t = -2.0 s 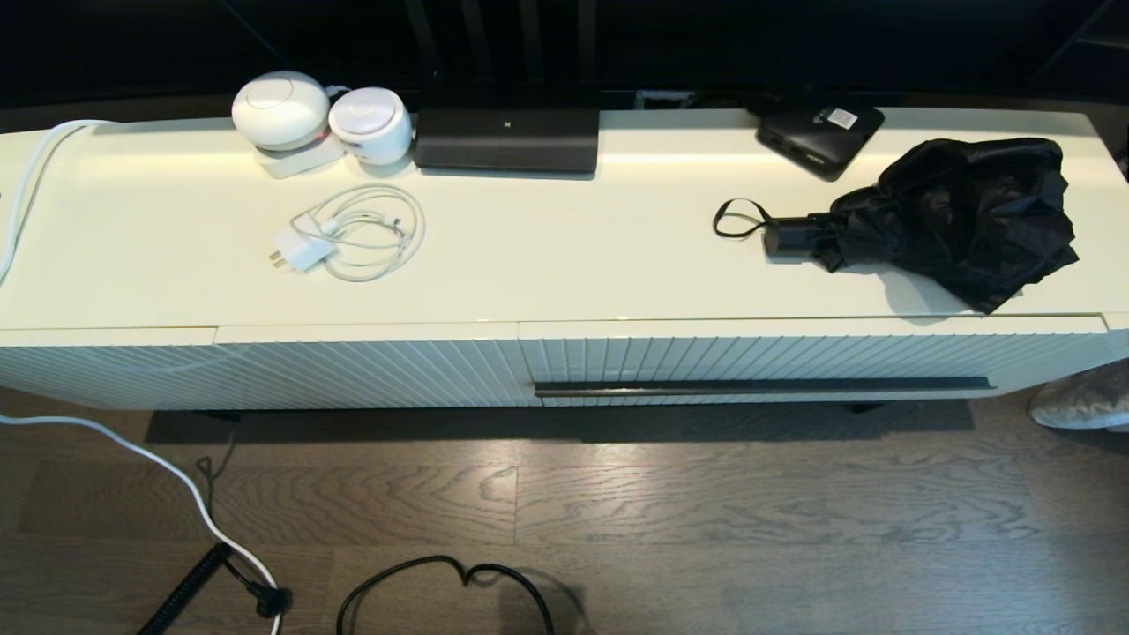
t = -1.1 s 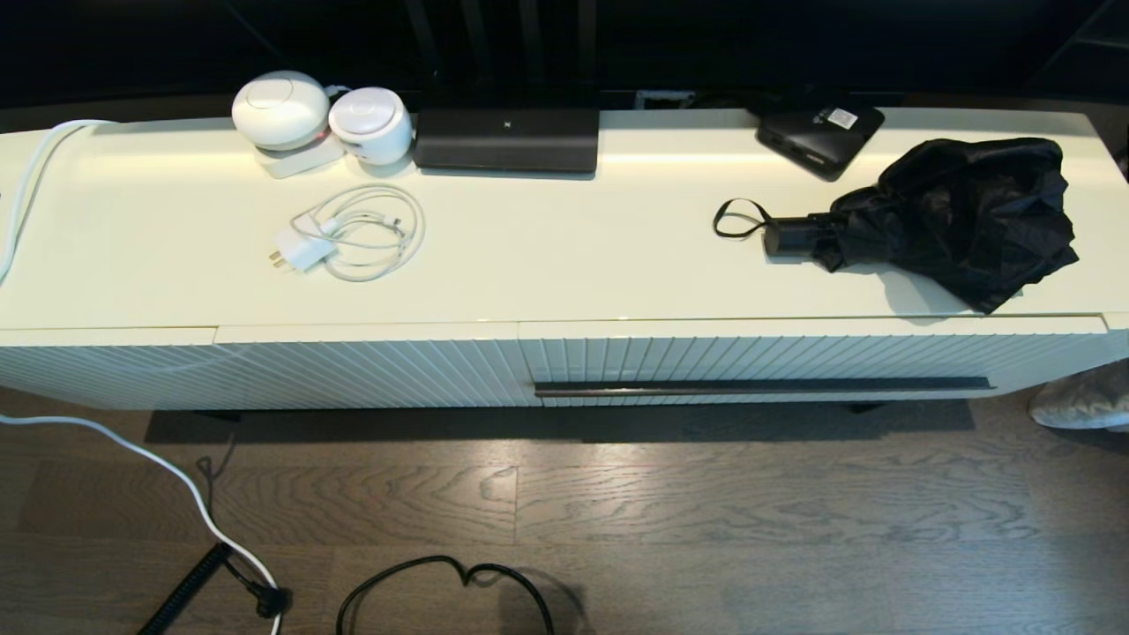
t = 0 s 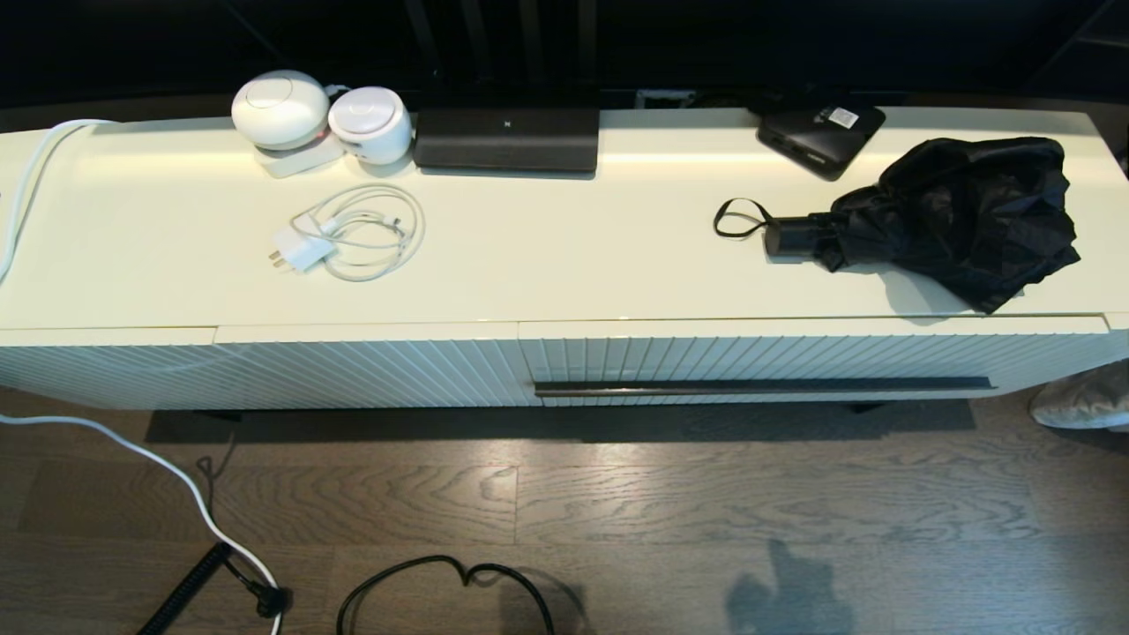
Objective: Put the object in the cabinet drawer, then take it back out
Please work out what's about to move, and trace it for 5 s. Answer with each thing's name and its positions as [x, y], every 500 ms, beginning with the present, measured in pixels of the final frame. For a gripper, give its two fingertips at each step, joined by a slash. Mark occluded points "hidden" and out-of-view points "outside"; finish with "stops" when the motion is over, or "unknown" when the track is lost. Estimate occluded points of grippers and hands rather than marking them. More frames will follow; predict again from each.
white cabinet drawer: [797, 349] [797, 349] [797, 349] [797, 349] [797, 349] [797, 349] [797, 349] [797, 349] [798, 351] [800, 359] [803, 375]
robot's right gripper: outside [1026, 449]/[1026, 445] [868, 432]/[868, 425] [877, 488]/[873, 420] [834, 496]/[830, 412] [794, 476]/[797, 392] [780, 466]/[786, 388] [771, 458]/[778, 383] [769, 463]/[775, 389] [784, 501]/[786, 420] [805, 547]/[803, 459]

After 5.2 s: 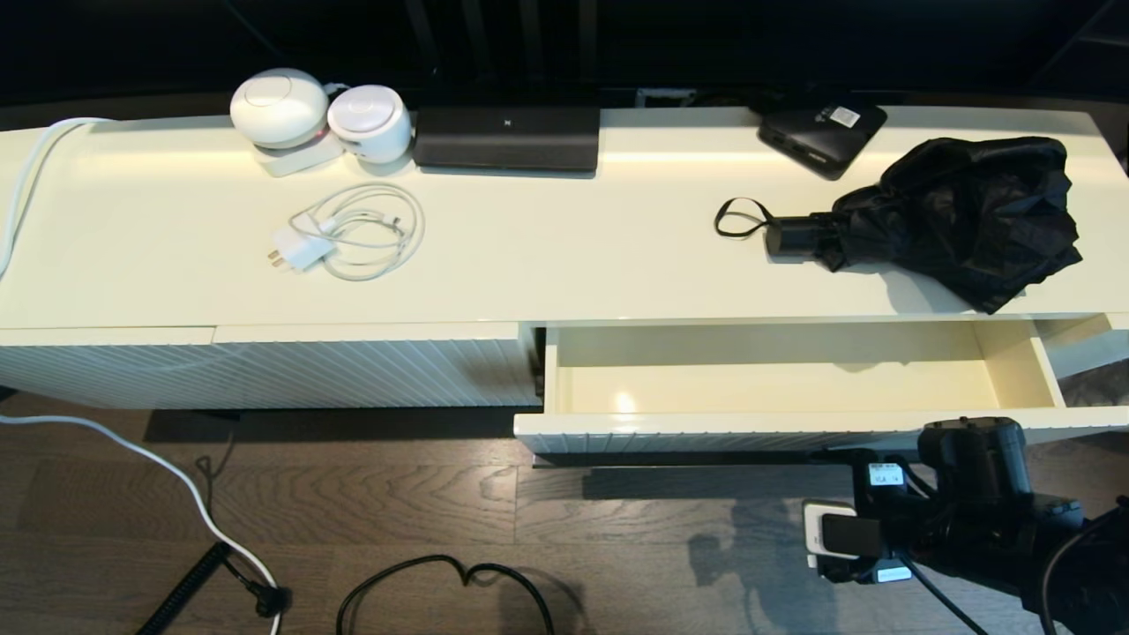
white cabinet drawer: [804, 383] [804, 383] [804, 383] [804, 383] [804, 383] [804, 383] [804, 383] [805, 389] [807, 402] [809, 422] [812, 444]
robot's right gripper: [813, 558]/[810, 468] [832, 554]/[829, 477] [919, 480]/[919, 477] [974, 418]/[974, 415] [880, 370]/[880, 368] [832, 371]/[833, 369] [822, 371]/[822, 369] [844, 405]/[844, 403] [853, 440]/[853, 437] [868, 501]/[868, 498] [887, 546]/[886, 544]

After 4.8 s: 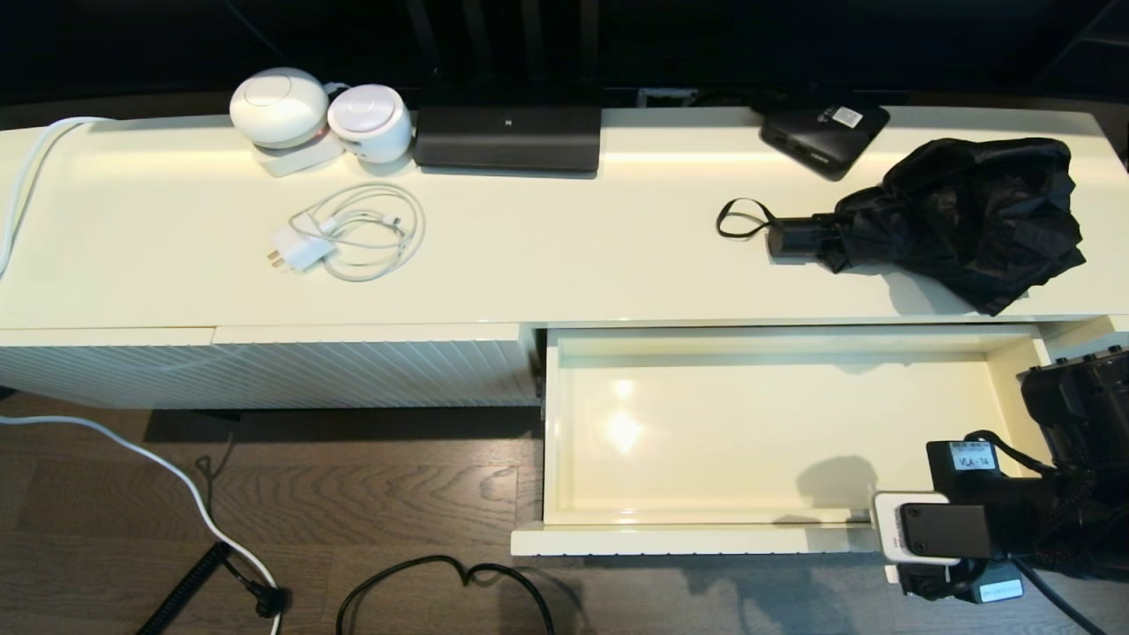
robot's right gripper: [882, 538]/[882, 535] [893, 515]/[893, 512] [944, 387]/[945, 384] [1000, 309]/[1003, 308] [977, 219]/[980, 221] [958, 256]/[998, 289] [930, 208]/[1003, 281] [938, 214]/[1006, 299] [920, 200]/[982, 290] [916, 211]/[971, 299] [910, 225]/[952, 292]

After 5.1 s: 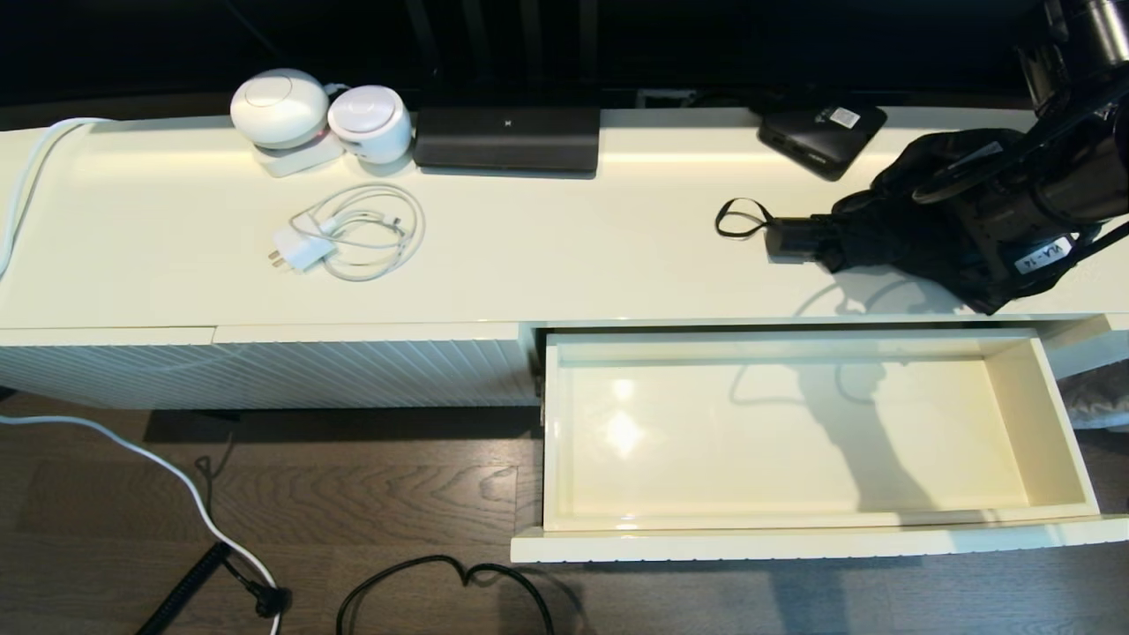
black folded umbrella: [940, 222] [942, 234] [947, 249] [927, 254] [921, 277] [940, 331] [955, 378] [944, 386] [919, 380] [904, 379] [889, 387]
robot's right gripper: [912, 234]/[945, 288] [908, 269]/[920, 288] [907, 286]/[918, 302] [930, 281]/[931, 283] [963, 288]/[966, 290] [985, 354]/[987, 357] [1003, 397]/[1006, 400] [988, 408]/[991, 411] [935, 378]/[938, 380] [906, 370]/[908, 373] [893, 337]/[937, 388]

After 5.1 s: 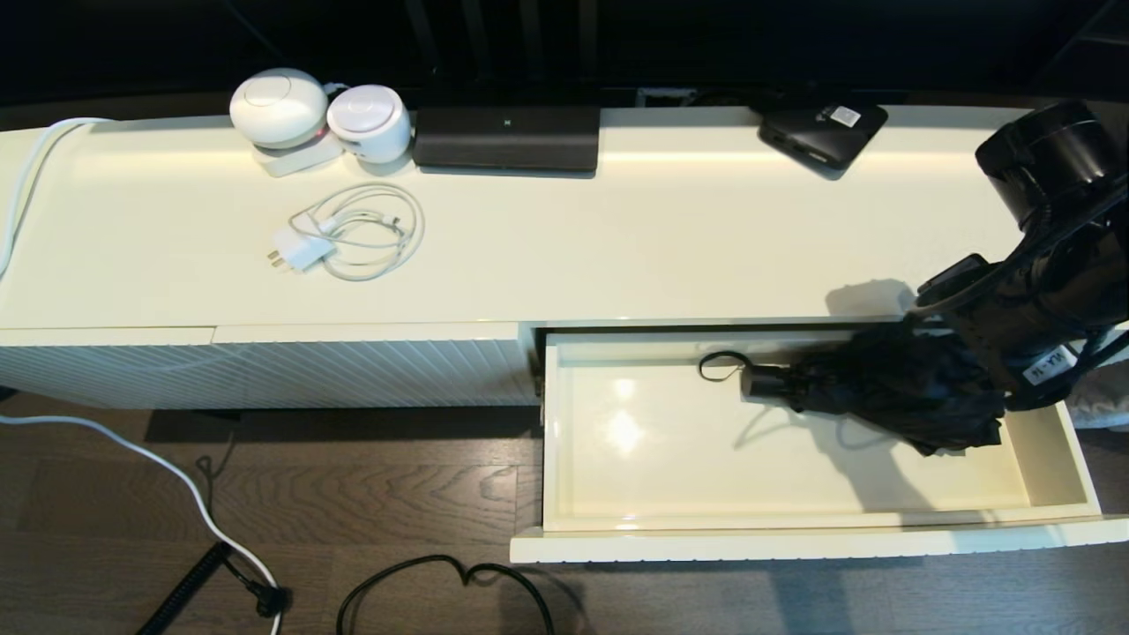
white cabinet drawer: [812, 444] [812, 444] [812, 444] [812, 444] [812, 444] [812, 444] [812, 444] [811, 443] [807, 412] [805, 391] [803, 376]
black folded umbrella: [887, 388] [887, 388] [887, 388] [887, 388] [887, 388] [887, 388] [887, 388] [887, 387] [877, 352] [869, 317] [863, 295]
robot's right gripper: [894, 333]/[942, 389] [945, 333]/[1026, 416] [1036, 357]/[1114, 413] [1096, 562]/[1099, 562] outside outside [893, 599]/[895, 598] [884, 582]/[885, 581] [847, 516]/[848, 516] [843, 464]/[845, 463] [871, 431]/[872, 431]

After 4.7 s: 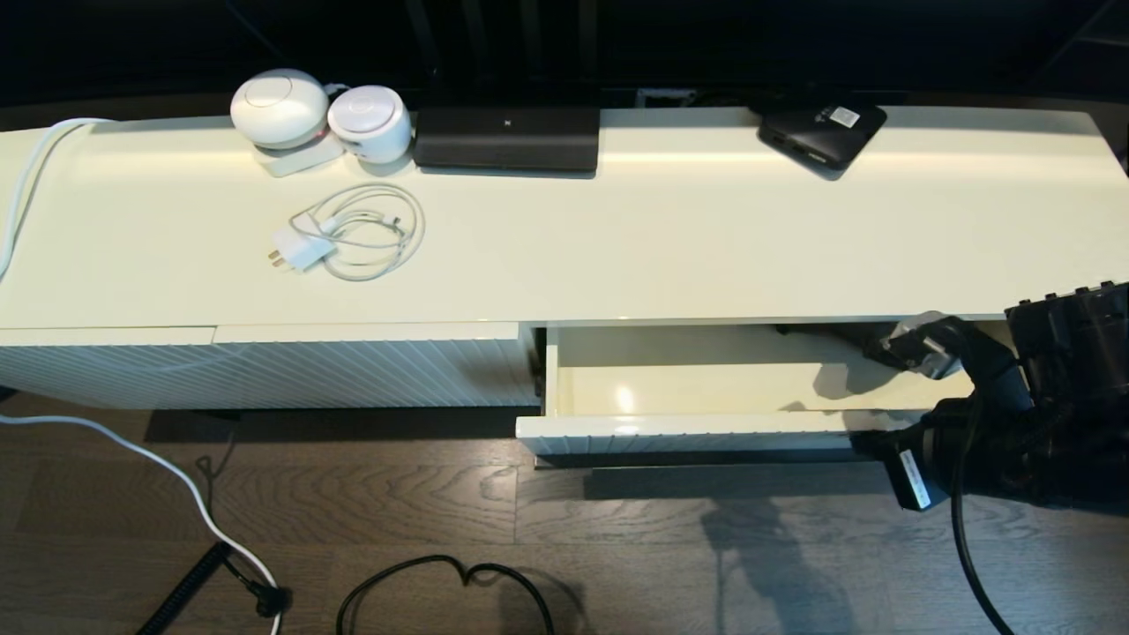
white cabinet drawer: [804, 385] [803, 372] [801, 360] [798, 354] stops
black folded umbrella: [866, 307] [861, 288] [856, 270] hidden hidden hidden hidden hidden hidden hidden hidden
robot's right gripper: [852, 444]/[853, 443] [868, 419]/[870, 418] [860, 395]/[862, 395] [839, 377]/[841, 376] [824, 352]/[825, 352] [839, 358]/[841, 358] [970, 418]/[972, 417] outside outside [1043, 494]/[1044, 491] [937, 497]/[941, 457]

